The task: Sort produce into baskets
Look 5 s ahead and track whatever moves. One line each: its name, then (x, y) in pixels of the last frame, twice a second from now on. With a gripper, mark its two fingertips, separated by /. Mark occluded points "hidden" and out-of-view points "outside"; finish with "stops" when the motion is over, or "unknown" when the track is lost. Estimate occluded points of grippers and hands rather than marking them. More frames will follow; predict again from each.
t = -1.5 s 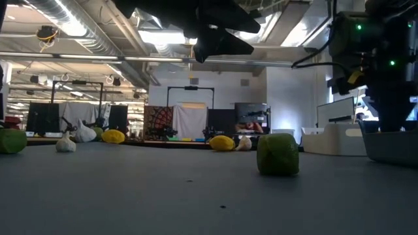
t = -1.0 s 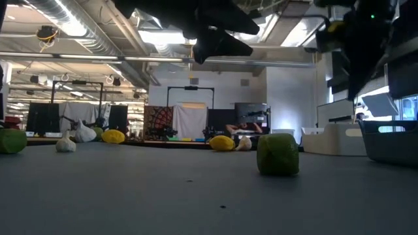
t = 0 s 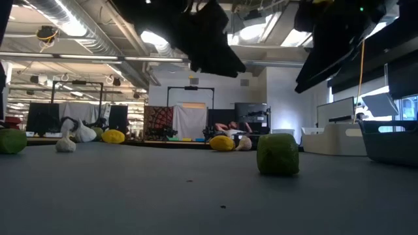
yellow lemon: (222, 143) (222, 143) (222, 143) (222, 143) (222, 143) (222, 143) (223, 143) (225, 143) (227, 141) (232, 127) (243, 106)
robot's left gripper: (237, 75)/(244, 71) (222, 93)/(230, 93) (213, 116)/(221, 117) (210, 115)/(217, 115) (217, 104)/(223, 105) (218, 122)/(224, 123) (218, 136)/(222, 137) (218, 141)/(222, 142) (220, 141)/(222, 142) (223, 125)/(226, 125) (236, 104)/(239, 103)
robot's right gripper: (296, 83)/(297, 92) (285, 101)/(286, 105) (284, 102)/(285, 105) (280, 99)/(283, 102) (280, 100)/(282, 102) (281, 100)/(283, 102) (281, 100)/(283, 102) (281, 100)/(283, 102) (281, 100)/(283, 102) (284, 102)/(285, 104) (289, 97)/(288, 101)

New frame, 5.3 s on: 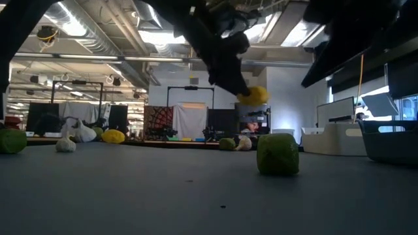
yellow lemon: (253, 96) (276, 72) (299, 49) (318, 30) (321, 28) (323, 26) (364, 52) (405, 78) (414, 102) (415, 125) hidden
robot's left gripper: (244, 95)/(247, 93) (267, 78)/(270, 73) (291, 52)/(295, 45) (303, 35)/(309, 25) (304, 33)/(310, 23) (302, 37)/(311, 22) (278, 67)/(283, 55) stops
robot's right gripper: (311, 76)/(305, 85) (363, 55)/(347, 70) (337, 41)/(329, 53) (321, 26)/(312, 40) (317, 31)/(312, 38) (323, 34)/(316, 41) (383, 60)/(369, 69) outside outside outside outside

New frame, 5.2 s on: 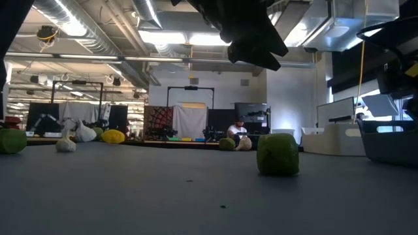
green lime: (278, 154) (278, 154) (278, 154) (277, 154) (274, 155) (272, 146) (270, 132) (278, 99) (300, 64) (315, 47) (323, 39)
robot's left gripper: (279, 67)/(284, 53) (275, 66)/(275, 53) (273, 107)/(260, 103) (283, 138)/(266, 132) (279, 151)/(269, 144) (273, 143)/(270, 139) (272, 119)/(270, 117) (278, 86)/(277, 84) (300, 47)/(300, 46) (315, 29)/(317, 27) (318, 26)/(319, 24)
robot's right gripper: outside outside/(406, 107) (408, 93)/(393, 101) (398, 91)/(385, 99) (395, 90)/(383, 98) (394, 89)/(382, 98) (390, 85)/(378, 95) (370, 70)/(359, 84) (351, 44)/(336, 66) (327, 49)/(320, 65) (323, 34)/(313, 51)

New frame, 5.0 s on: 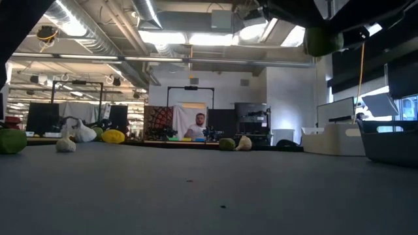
green lime: (323, 39) (360, 49) (397, 59) hidden hidden hidden hidden hidden hidden hidden hidden
robot's left gripper: (318, 26)/(319, 24) (322, 22)/(325, 17) (282, 24)/(283, 12) (266, 36)/(265, 25) (266, 37)/(264, 25) (266, 37)/(264, 26) (266, 38)/(264, 27) (273, 33)/(275, 19) (214, 48)/(208, 36) (178, 28)/(172, 23) outside
robot's right gripper: (323, 34)/(313, 51) (328, 38)/(318, 50) (386, 41)/(363, 61) outside outside outside outside outside outside outside outside

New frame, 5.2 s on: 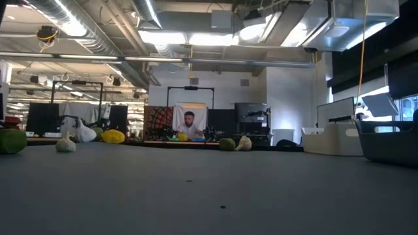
small white garlic bulb: (66, 144) (66, 144) (66, 144) (66, 144) (66, 144) (66, 144) (66, 144) (87, 130) (138, 94) (196, 38) hidden
robot's left gripper: outside (119, 27)/(121, 25) (94, 78)/(98, 79) (75, 108)/(82, 110) (65, 129)/(73, 133) (64, 140)/(70, 143) (66, 141)/(67, 141) (77, 138)/(77, 138) (127, 99)/(127, 99) (196, 30)/(196, 29) outside
robot's right gripper: outside outside outside outside outside outside outside outside outside outside outside/(378, 9)

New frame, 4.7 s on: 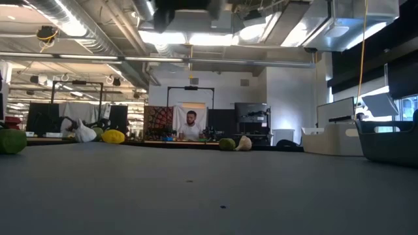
small white garlic bulb: (217, 8) hidden hidden hidden hidden hidden hidden (310, 44) (315, 67) (320, 96) hidden
robot's left gripper: (211, 5)/(211, 4) outside outside outside outside outside (265, 22)/(270, 4) (263, 26)/(269, 9) (263, 28)/(268, 11) (263, 28)/(268, 11) (261, 32)/(266, 16)
robot's right gripper: outside outside outside outside outside outside outside (307, 34)/(308, 35) (311, 69)/(313, 69) (317, 97)/(320, 95) (325, 128)/(328, 126)

